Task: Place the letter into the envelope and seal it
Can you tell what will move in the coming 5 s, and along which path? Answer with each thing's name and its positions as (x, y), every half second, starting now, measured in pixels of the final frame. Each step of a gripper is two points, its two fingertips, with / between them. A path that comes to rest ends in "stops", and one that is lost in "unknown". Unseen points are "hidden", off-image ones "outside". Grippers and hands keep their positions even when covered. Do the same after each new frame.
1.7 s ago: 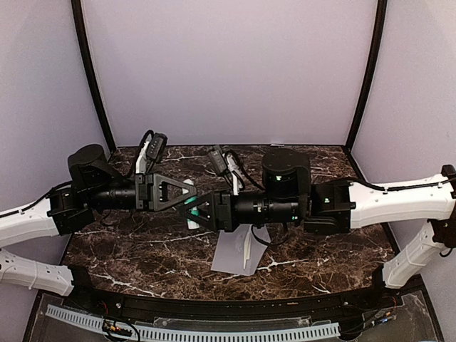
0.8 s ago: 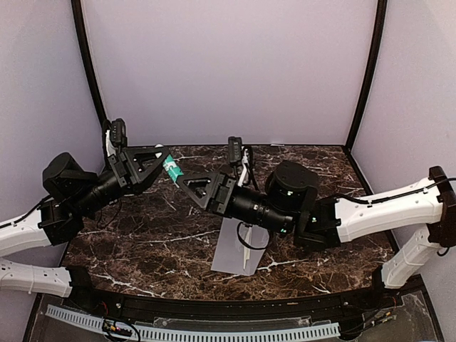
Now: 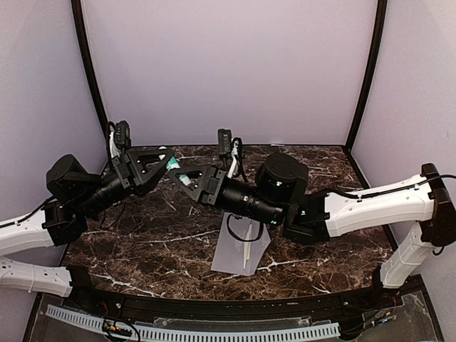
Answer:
green and white glue stick: (176, 168) (191, 163) (205, 160) (202, 184) (203, 191) (202, 196) (201, 199) (199, 193) (195, 182) (193, 178) (192, 177)
robot's left gripper: (174, 155)/(172, 152) (180, 166)/(176, 155) (184, 185)/(182, 177) (187, 187)/(186, 180) (195, 195)/(195, 189) (199, 196)/(199, 193) (200, 198)/(200, 195) (200, 194)/(199, 191) (192, 175)/(191, 172) stops
robot's right gripper: (170, 173)/(176, 177) (173, 173)/(177, 175) (201, 165)/(205, 166) (199, 191)/(201, 191) (201, 200)/(203, 199) (200, 204)/(203, 203) (200, 207)/(203, 205) (200, 205)/(204, 203) (195, 190)/(205, 192) (194, 179)/(201, 181) (192, 178)/(196, 179)

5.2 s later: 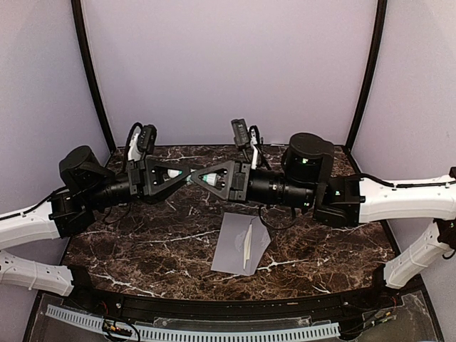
green and white glue stick: (192, 176) (218, 174) (259, 195) (257, 213) (254, 230) (253, 241) (252, 242) (251, 241) (249, 238) stops
robot's left gripper: (192, 174)/(190, 171) (188, 186)/(186, 177) (192, 188)/(201, 186) (215, 222)/(221, 224) (229, 248)/(232, 250) (229, 250)/(230, 250) (231, 249)/(232, 249) (231, 248)/(232, 249) (231, 246)/(233, 247) (228, 220)/(231, 221) (226, 229)/(226, 229)
robot's right gripper: (192, 177)/(195, 178) (213, 176)/(216, 177) (255, 192)/(260, 193) (256, 221)/(262, 221) (250, 236)/(256, 236) (247, 244)/(253, 245) (246, 244)/(252, 244) stops

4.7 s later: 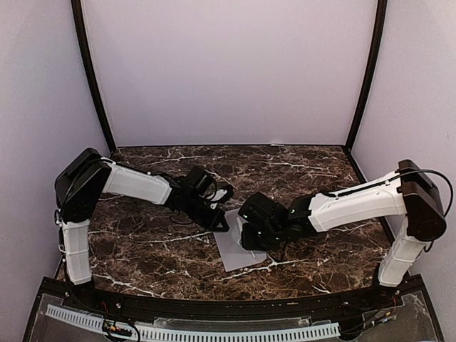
green and white glue stick: (249, 237) (248, 235) (246, 232) hidden hidden hidden (257, 245) (263, 247) (271, 249) (270, 251) (264, 249)
grey envelope: (242, 239) (242, 238) (242, 238) (245, 231) (246, 232) (247, 240) (251, 252) (254, 255) stops
cream folded letter: (247, 238) (247, 238) (247, 236) hidden hidden (250, 235) (253, 247) (257, 250) stops
robot's left gripper: (226, 229)/(227, 230) (226, 229)/(226, 229) (226, 229)/(226, 229) (227, 229)/(228, 229) (227, 229)/(229, 229) (219, 217)/(229, 221) (217, 235)/(227, 241) (220, 238)/(230, 244) (223, 238)/(231, 244) stops
robot's right gripper: (244, 241)/(250, 242) (244, 239)/(250, 240) (242, 235)/(248, 236) (241, 229)/(247, 230) (241, 228)/(247, 229) (246, 241)/(252, 241) (250, 246)/(257, 246) (254, 251)/(260, 251) (265, 253)/(271, 253) (264, 256)/(270, 256) (258, 254)/(264, 254)

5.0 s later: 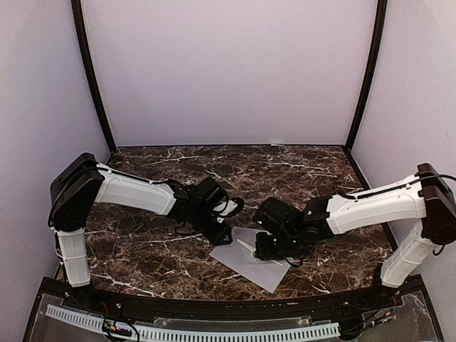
green and white glue stick: (264, 249) (263, 245) (263, 241) (265, 247) (269, 263) (265, 261) (260, 259) (253, 253) (249, 246) (253, 242) (260, 255)
cream folded letter: (258, 253) (258, 256) (259, 260) (259, 261) stops
robot's right gripper: (257, 254)/(264, 254) (248, 251)/(254, 251) (247, 245)/(254, 245) (266, 260)/(272, 260) (264, 268)/(270, 268) (259, 267)/(265, 267) (253, 264)/(260, 264) (248, 257)/(254, 257) (242, 249)/(249, 249) (246, 240)/(252, 240) (258, 267)/(265, 266)

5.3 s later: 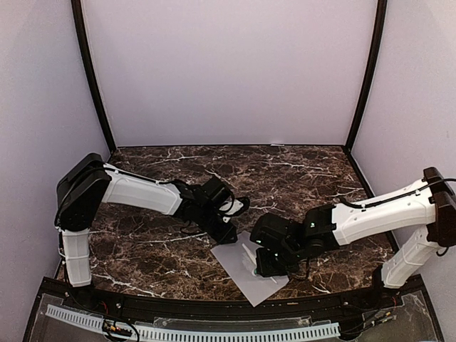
green and white glue stick: (264, 266) (263, 265) (257, 260) (253, 251) (253, 240) (259, 224) (267, 213) (260, 180) (251, 175) (240, 175) (236, 175)
robot's left gripper: (231, 239)/(235, 242) (231, 239)/(235, 242) (232, 239)/(236, 242) (232, 239)/(236, 241) (233, 238)/(237, 241) (231, 236)/(234, 238) (202, 211)/(212, 214) (212, 178)/(221, 168) (233, 183)/(239, 167) (241, 176)/(244, 161) (242, 169)/(242, 164)
robot's right gripper: (259, 271)/(265, 270) (257, 271)/(263, 270) (252, 265)/(258, 265) (249, 254)/(255, 254) (247, 248)/(253, 248) (252, 224)/(258, 225) (263, 215)/(269, 217) (259, 175)/(263, 176) (246, 171)/(251, 172) (237, 177)/(243, 177) (232, 178)/(238, 178)

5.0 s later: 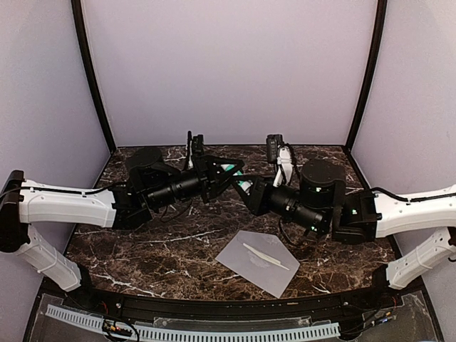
green and white glue stick: (236, 175) (229, 172) (231, 182) (231, 184) (231, 184) (229, 182) (228, 181) (222, 191) (200, 223) (187, 244) (187, 245)
robot's left gripper: (242, 169)/(242, 164) (234, 164)/(235, 159) (238, 174)/(239, 170) (240, 177)/(241, 173) (246, 186)/(248, 179) (245, 180)/(247, 176) (244, 179)/(246, 175) (244, 183)/(246, 179) (212, 234)/(216, 232) (199, 245)/(203, 244) (200, 248)/(204, 246)
robot's right gripper: (233, 178)/(238, 178) (238, 193)/(253, 192) (234, 199)/(243, 199) (235, 195)/(238, 195) (230, 195)/(233, 195) (230, 192)/(234, 193) (230, 192)/(233, 193) (230, 196)/(241, 197) (273, 209)/(289, 212) (277, 234)/(291, 234) (270, 240)/(280, 239)

